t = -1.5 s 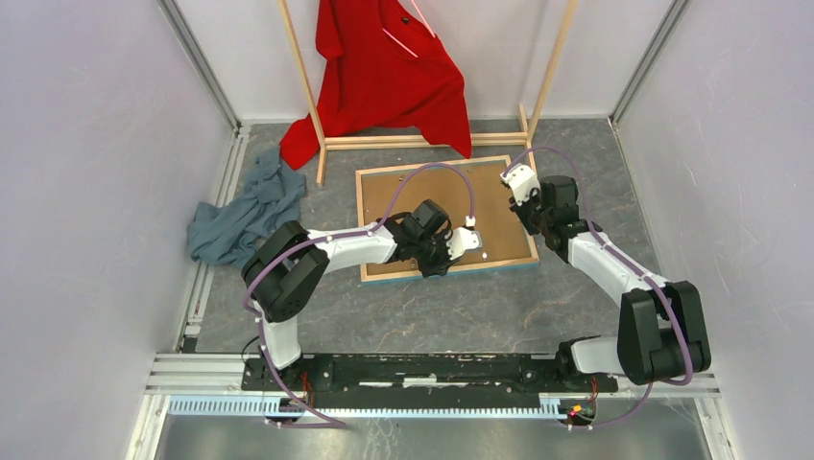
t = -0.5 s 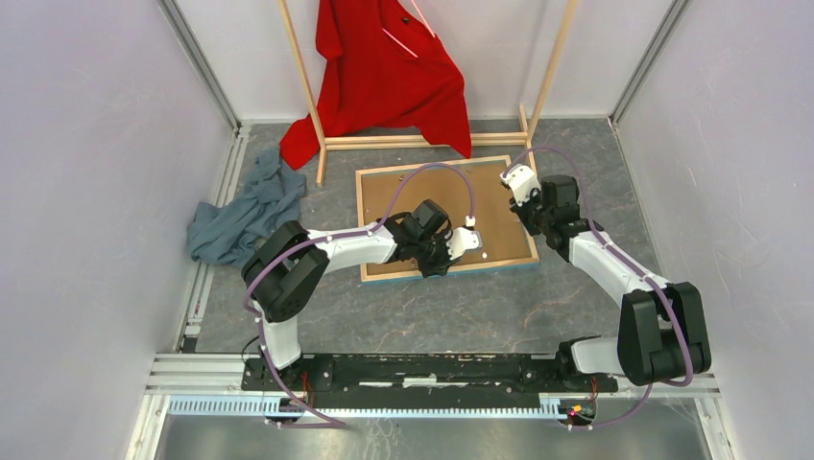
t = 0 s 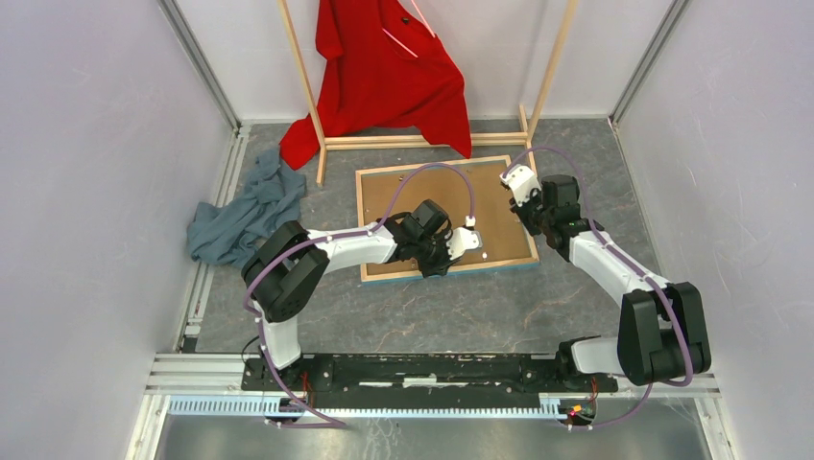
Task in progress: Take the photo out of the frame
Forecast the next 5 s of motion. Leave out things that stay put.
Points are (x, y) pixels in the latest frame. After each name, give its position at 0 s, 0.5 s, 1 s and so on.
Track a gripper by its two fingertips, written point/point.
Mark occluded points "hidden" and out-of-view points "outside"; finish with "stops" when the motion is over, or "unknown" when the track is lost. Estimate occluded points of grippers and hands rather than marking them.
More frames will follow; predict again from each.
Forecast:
yellow-handled screwdriver: hidden hidden hidden (529, 216) (526, 217) (525, 217) (525, 217) (524, 217) (518, 219) (501, 216) (474, 207)
robot's left gripper: (444, 269)/(444, 272) (444, 269)/(444, 272) (444, 269)/(444, 272) (444, 269)/(444, 272) (444, 269)/(444, 272) (444, 269)/(444, 272) (444, 269)/(444, 272) (444, 269)/(444, 272) (439, 259)/(445, 280) (418, 232)/(430, 258) (365, 197)/(388, 209)
robot's right gripper: (523, 216)/(527, 213) (523, 216)/(526, 213) (524, 216)/(527, 213) (524, 215)/(528, 212) (522, 217)/(526, 213) (520, 218)/(524, 215) (517, 218)/(521, 215) (516, 216)/(520, 214) (509, 220)/(512, 217) (497, 216)/(501, 213) (466, 204)/(470, 201)

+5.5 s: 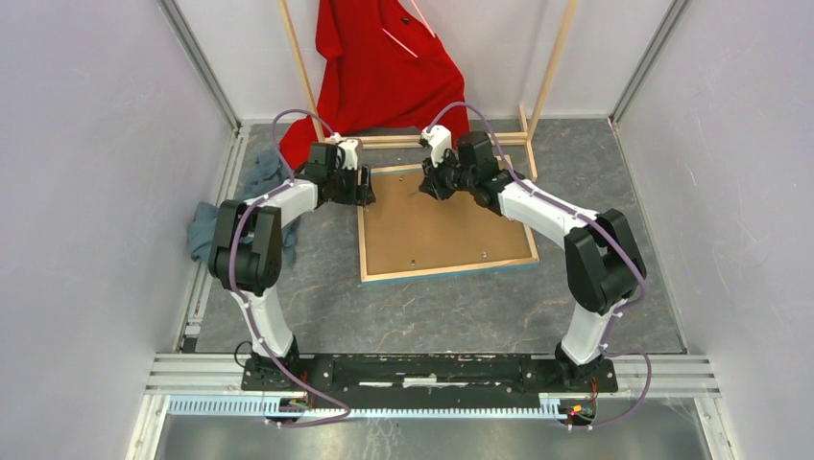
wooden picture frame: (444, 219) (444, 219) (446, 221) (452, 226) stops
yellow-handled screwdriver: (430, 189) (420, 190) (407, 194) (400, 196) (397, 193) (399, 192) (398, 192) (396, 192) (395, 194) stops
robot's left gripper: (355, 196)/(374, 199) (356, 198)/(368, 199) (362, 197)/(367, 197) (375, 199)/(380, 200) stops
robot's right gripper: (422, 186)/(425, 183) (411, 188)/(414, 185) (403, 195)/(406, 193) (395, 196)/(397, 194) (397, 190)/(400, 189) (399, 191)/(401, 190) (395, 192)/(398, 191) (395, 193)/(397, 191) (394, 194)/(396, 192) (391, 196)/(393, 193) (388, 199)/(390, 195)

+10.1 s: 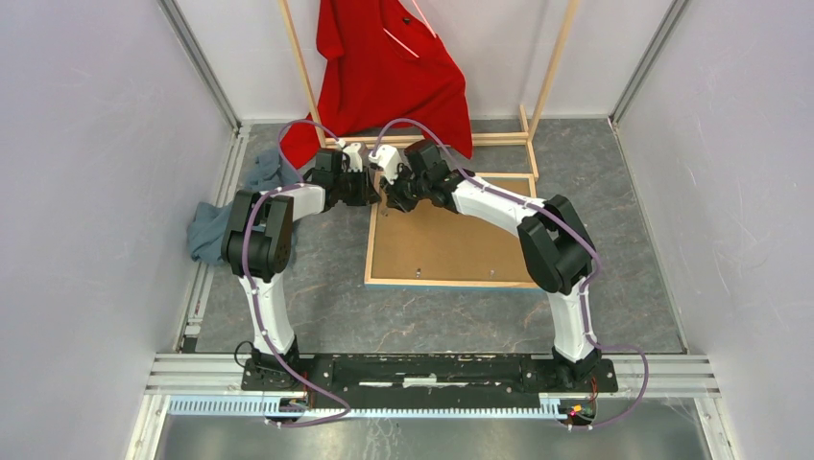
yellow-handled screwdriver: (393, 202) (394, 202) (402, 204) (407, 206) hidden hidden hidden (474, 180) (471, 180) (467, 180) hidden
robot's right gripper: (390, 202)/(392, 198) (391, 203)/(393, 199) (393, 203)/(395, 199) (424, 205)/(427, 200) (535, 204)/(539, 201) (527, 159)/(532, 158) (505, 152)/(509, 152) (496, 155)/(519, 159) (498, 160)/(523, 157) (472, 188)/(482, 162) (463, 178)/(460, 162)

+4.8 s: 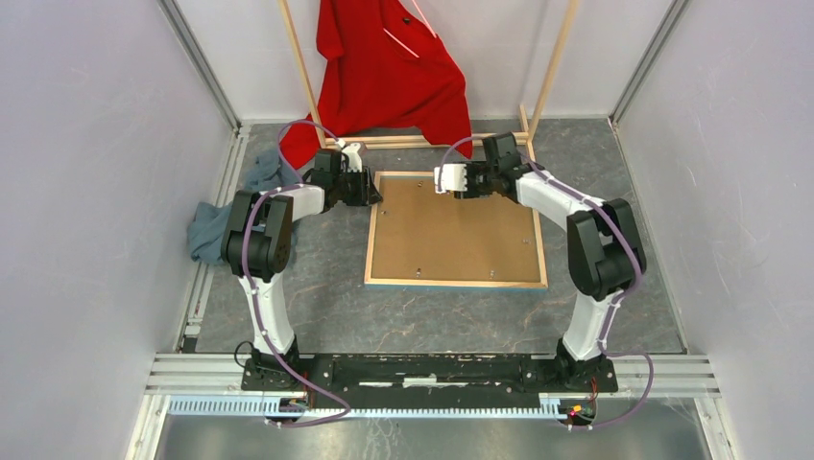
robot's left gripper: (375, 199)/(383, 199) (375, 199)/(383, 199) (375, 199)/(383, 199) (375, 199)/(383, 199) (375, 199)/(382, 199) (375, 199)/(383, 199) (375, 199)/(383, 199) (375, 199)/(383, 199) (370, 196)/(391, 197) (390, 185)/(412, 209) (436, 269)/(442, 300)
robot's right gripper: (468, 187)/(467, 173) (468, 184)/(462, 168) (464, 193)/(456, 177) (463, 190)/(456, 174) (460, 183)/(457, 178) (461, 182)/(460, 177) (474, 166)/(472, 161) (482, 160)/(481, 152) (495, 185)/(494, 157) (514, 251)/(527, 217) (545, 223)/(574, 198)

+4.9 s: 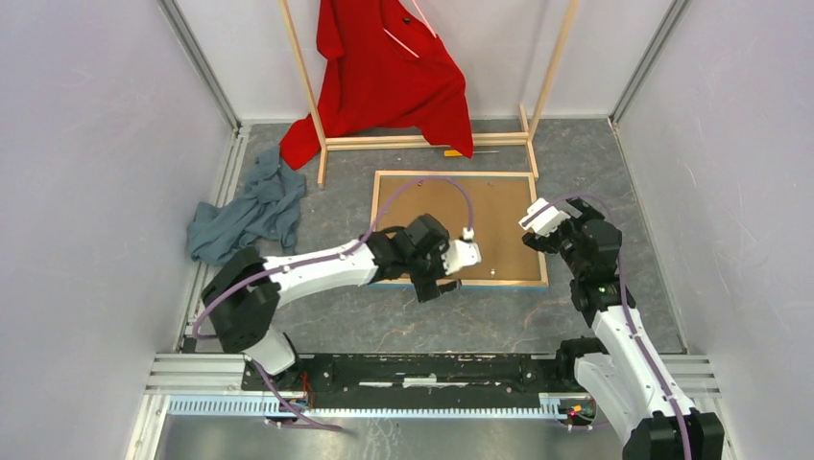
wooden picture frame: (457, 230) (457, 230) (457, 230) (456, 231) (452, 230) (451, 221) (456, 216) stops
robot's left gripper: (434, 261)/(442, 293) (437, 271)/(443, 299) (439, 270)/(444, 291) (442, 279)/(443, 287) (441, 286)/(441, 286) (446, 266)/(446, 266) (455, 257)/(455, 257) (457, 252)/(457, 252) (458, 253)/(458, 253) (456, 248)/(459, 255) (414, 177)/(431, 204)
robot's right gripper: (543, 224)/(572, 198) (545, 224)/(575, 200) (543, 225)/(572, 200) (540, 226)/(568, 200) (526, 255)/(536, 218) (520, 280)/(523, 244) (495, 275)/(494, 239) (486, 270)/(484, 240) (480, 248)/(479, 236) (479, 243)/(479, 237) (478, 237)/(477, 230)

